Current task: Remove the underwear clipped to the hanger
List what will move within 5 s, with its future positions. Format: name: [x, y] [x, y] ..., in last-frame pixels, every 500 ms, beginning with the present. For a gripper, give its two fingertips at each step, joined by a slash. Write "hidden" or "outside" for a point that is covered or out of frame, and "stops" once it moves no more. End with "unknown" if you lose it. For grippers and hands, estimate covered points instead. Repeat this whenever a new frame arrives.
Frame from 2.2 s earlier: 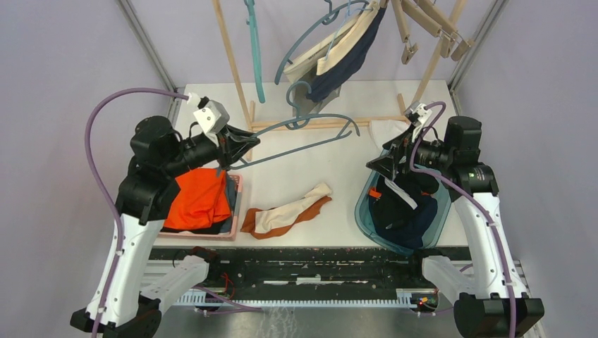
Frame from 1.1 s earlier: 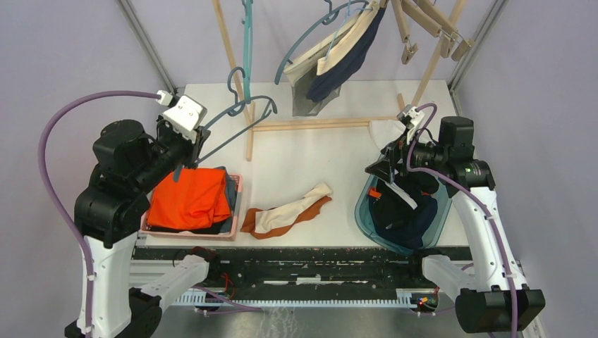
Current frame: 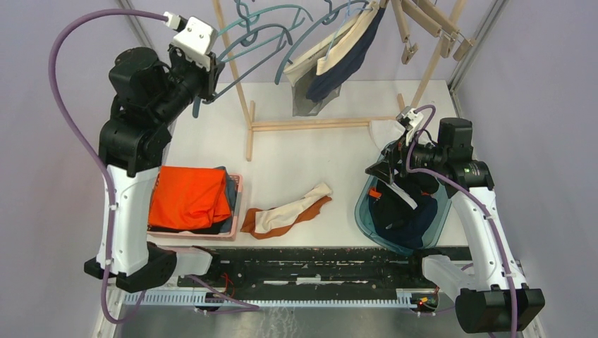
blue-grey plastic hanger: [246, 56] [269, 31] [277, 18] [275, 15] [269, 13] [269, 14] [273, 17] [275, 21] [273, 27] [270, 33] [269, 33]
teal plastic hanger: [258, 26] [259, 23] [253, 21] [250, 21] [249, 21] [248, 21] [246, 25] [248, 29] [247, 33] [246, 36] [246, 40]
robot's left gripper: [221, 61]/[224, 63] [254, 37]/[257, 39] [257, 32]/[260, 33] [256, 47]/[259, 48] [252, 38]/[255, 39] [253, 38]/[256, 39] [255, 42]/[258, 44] [258, 43]/[260, 45] [248, 46]/[261, 52] [218, 75]/[250, 91] [254, 168]/[266, 194]

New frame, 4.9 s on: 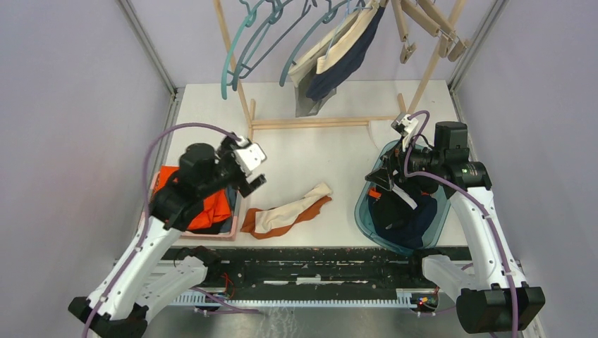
rust-orange underwear with cream waistband: [287, 214] [287, 214] [291, 210] [301, 201] [322, 196] [338, 191] [395, 160] [417, 177] [422, 181] stops
robot's left gripper: [246, 148]/[264, 174] [266, 204]/[268, 229] [268, 223]/[268, 223] [288, 184]/[288, 184] [319, 172]/[319, 172] [326, 169]/[327, 174] [302, 141]/[311, 170] [298, 145]/[307, 175] [289, 139]/[301, 168] [273, 118]/[293, 142] [278, 82]/[300, 102]
robot's right gripper: [366, 176]/[380, 158] [366, 176]/[380, 158] [366, 175]/[380, 158] [360, 180]/[372, 161] [333, 199]/[334, 171] [334, 179]/[334, 179] [401, 141]/[401, 141] [427, 154]/[427, 154] [423, 170]/[430, 161] [406, 163]/[427, 143] [379, 169]/[398, 152]

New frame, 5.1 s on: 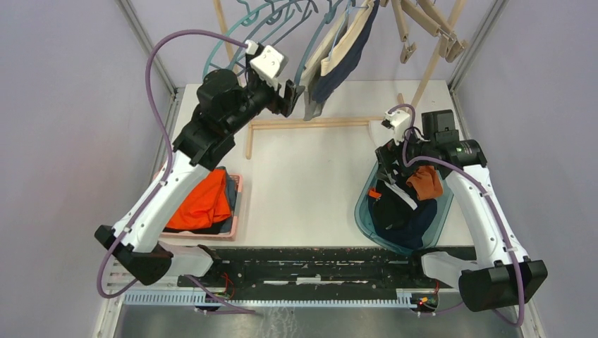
blue-grey plastic hanger: [322, 37] [322, 37] [322, 37] [322, 37] [320, 36] [315, 35] [309, 36] [306, 35] [305, 33] stops
grey underwear with cream waistband: [323, 69] [323, 69] [323, 69] [323, 69] [322, 68] [319, 67] [313, 70] [311, 68] [310, 65] [311, 60] [311, 55]
robot's left gripper: [282, 69]/[304, 86] [302, 41]/[319, 50] [306, 44]/[318, 49] [309, 49]/[317, 52] [310, 49]/[312, 50] [307, 50]/[309, 51] [300, 49]/[302, 50] [295, 50]/[298, 51] [295, 49]/[298, 50] [292, 50]/[294, 51] [290, 48]/[293, 49]
robot's right gripper: [377, 174]/[396, 158] [375, 180]/[394, 164] [375, 180]/[393, 164] [375, 181]/[393, 164] [374, 181]/[392, 164] [373, 182]/[390, 165] stops

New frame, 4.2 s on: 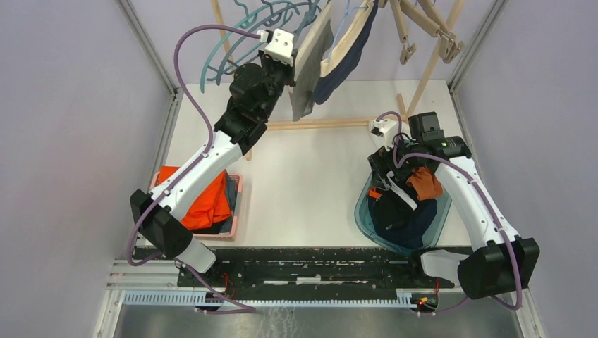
blue-grey plastic hanger: [262, 29] [263, 31] [265, 33] [267, 35] [268, 36] [268, 39] [269, 40] stops
blue-grey plastic hanger: [305, 33] [303, 31] [302, 29] [295, 38] [274, 71] [260, 100] [266, 125] [274, 143] [291, 134] [304, 127] [305, 128]
teal plastic hanger: [241, 36] [241, 37] [240, 38] [240, 40] [240, 40] [238, 42] [240, 44] [242, 45] [245, 45] stops
grey underwear with cream waistband: [310, 63] [311, 58] [312, 52] [304, 60] [279, 96] [263, 136] [264, 155] [269, 170] [288, 169] [302, 170] [304, 167]
robot's left gripper: [294, 48]/[296, 49] [291, 50]/[293, 51] [293, 47]/[296, 48] [287, 57]/[290, 58] [246, 83]/[249, 85] [237, 119]/[240, 121] [213, 144]/[215, 147] [239, 153]/[240, 156] [259, 144]/[260, 146] stops
robot's right gripper: [372, 183]/[389, 167] [372, 184]/[389, 167] [372, 186]/[389, 170] [373, 186]/[389, 171] [370, 184]/[387, 167] [348, 174]/[359, 149] [339, 173]/[348, 150] [342, 178]/[350, 154] [351, 167]/[362, 145] [355, 158]/[364, 142] [358, 154]/[367, 140]

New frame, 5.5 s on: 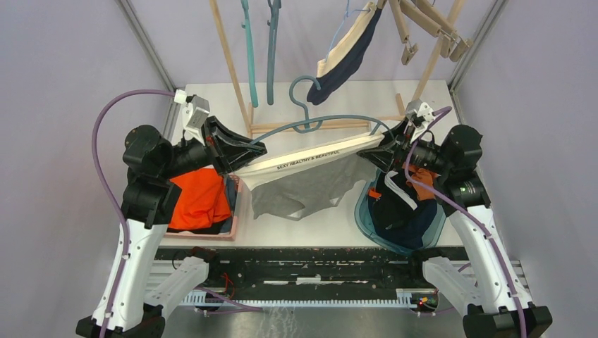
blue-grey plastic hanger: [272, 43] [273, 43] [274, 43] [276, 43] [277, 43] [279, 43] [281, 43] [281, 42] stops
blue-grey plastic hanger: [308, 132] [309, 134] [306, 134] [306, 132] [306, 130] [306, 128] [306, 126] [305, 121] [305, 114] stops
grey underwear with cream waistband: [307, 176] [307, 175] [305, 177] [305, 173] [305, 171] [305, 169] [305, 166] [306, 160] [307, 152] [311, 165] [315, 155]
robot's left gripper: [265, 145]/[266, 147] [264, 146]/[265, 148] [260, 141]/[261, 143] [259, 139]/[260, 141] [257, 136]/[259, 138] [256, 133]/[258, 134] [256, 128]/[257, 130] [257, 124]/[258, 125] [256, 123]/[257, 125] [261, 129]/[262, 130] [259, 128]/[260, 129]
robot's right gripper: [359, 151]/[364, 140] [363, 150]/[364, 149] [364, 151]/[365, 150] [360, 151]/[361, 149] [361, 152]/[362, 148] [364, 148]/[364, 148] [367, 146]/[367, 146] [363, 147]/[365, 144] [362, 147]/[371, 131] [361, 144]/[368, 131] [367, 140]/[367, 140]

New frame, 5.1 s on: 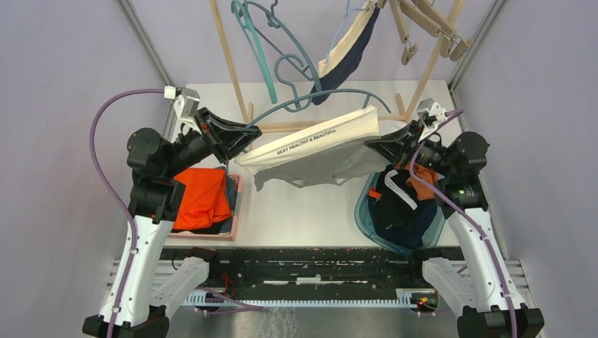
blue-grey plastic hanger: [285, 39] [285, 39] [286, 39] [285, 39] [285, 39] [285, 39] [285, 39] [285, 39] [283, 38] [277, 35] [272, 33]
blue-grey plastic hanger: [304, 110] [293, 94] [301, 102] [307, 111] [302, 113] [262, 107] [212, 94] [190, 65] [206, 48] [223, 40] [240, 32]
teal plastic hanger: [253, 45] [254, 44] [254, 44] [255, 43] [255, 43] [256, 43] [256, 43] [256, 43] [256, 41] [256, 37] [256, 32]
grey underwear with cream waistband: [316, 152] [314, 163] [308, 170] [290, 195] [289, 211] stops
robot's left gripper: [259, 127]/[260, 129] [252, 116]/[254, 117] [257, 121]/[259, 122] [269, 124]/[270, 125] [263, 125]/[264, 126] [233, 128]/[235, 130] [155, 122]/[159, 123] [164, 90]/[167, 91] [177, 66]/[181, 67] [193, 56]/[197, 57] [210, 60]/[214, 61]
robot's right gripper: [368, 140]/[368, 140] [369, 139]/[369, 139] [368, 138]/[368, 138] [363, 143]/[364, 141] [362, 157]/[372, 142] [361, 164]/[374, 143] stops

